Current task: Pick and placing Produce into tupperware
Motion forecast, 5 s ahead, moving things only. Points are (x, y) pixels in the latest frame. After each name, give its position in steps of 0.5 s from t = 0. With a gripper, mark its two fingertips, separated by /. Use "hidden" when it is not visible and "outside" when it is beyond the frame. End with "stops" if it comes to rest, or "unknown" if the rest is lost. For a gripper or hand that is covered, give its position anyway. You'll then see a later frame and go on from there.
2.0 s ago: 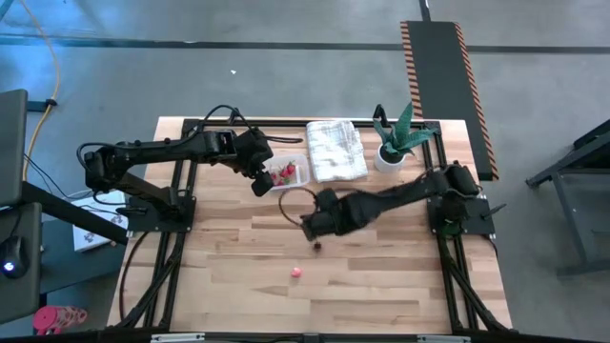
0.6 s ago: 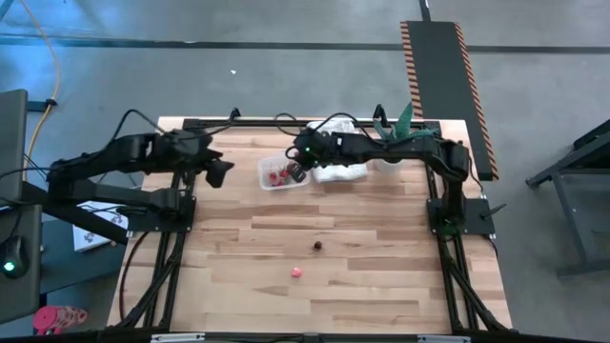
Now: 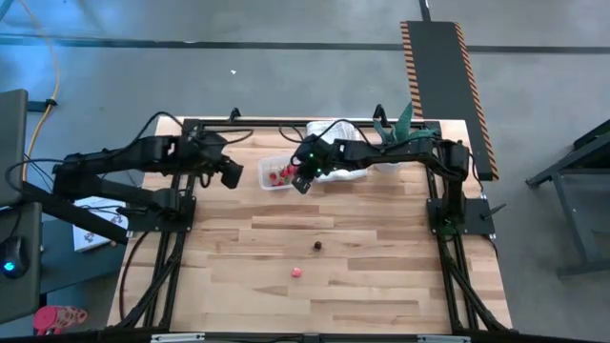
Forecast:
robot's left gripper: (230, 159)/(242, 167) (237, 161)/(249, 169) (252, 175)/(262, 185) (272, 210)/(281, 223) (289, 250)/(294, 266) (293, 265)/(296, 281) (293, 266)/(297, 282) (297, 265)/(301, 279) (296, 268)/(297, 270) (281, 186)/(283, 189) (277, 166)/(282, 172)
robot's right gripper: (295, 173)/(298, 169) (296, 178)/(300, 172) (308, 184)/(315, 174) (336, 196)/(343, 185) (348, 192)/(354, 180) stops

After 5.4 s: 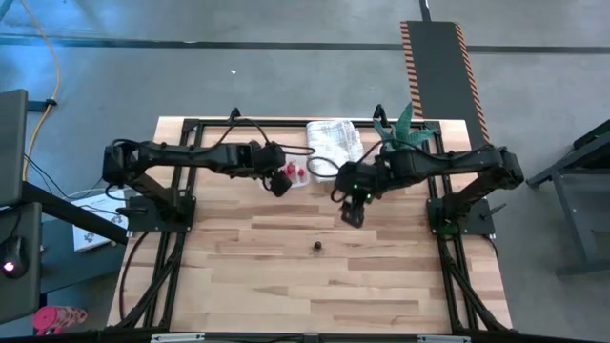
robot's left gripper: (274, 163)/(284, 174) (258, 160)/(268, 172) (252, 160)/(261, 173) (253, 160)/(262, 173) (253, 160)/(262, 173) (253, 160)/(262, 173) (253, 160)/(262, 173) (232, 150)/(243, 161) (221, 145)/(233, 155) (222, 144)/(233, 155) (227, 145)/(238, 155)
robot's right gripper: (342, 207)/(346, 194) (319, 243)/(319, 229) (318, 258)/(316, 245) (319, 256)/(317, 243) (329, 261)/(327, 247) (330, 259)/(329, 250) (325, 250)/(325, 250) (295, 191)/(295, 191) (285, 169)/(285, 169) (287, 171)/(288, 170) (284, 168)/(286, 160)

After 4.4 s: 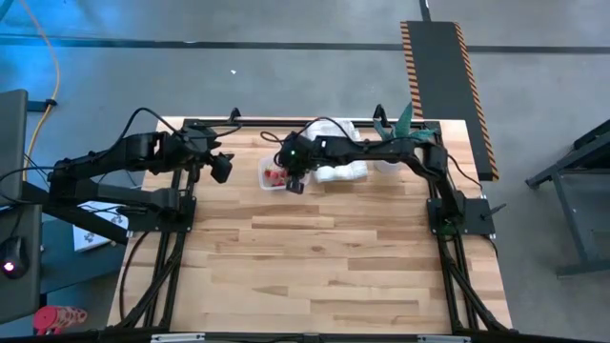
robot's left gripper: (222, 144)/(233, 155) (223, 144)/(234, 155) (242, 166)/(247, 174) (243, 179)/(244, 182) (242, 182)/(242, 184) stops
robot's right gripper: (286, 170)/(286, 170) (285, 172)/(287, 165) (318, 139)/(318, 138) (376, 140)/(376, 140) (401, 167)/(401, 167) (391, 177)/(391, 177) (385, 179)/(385, 179) stops

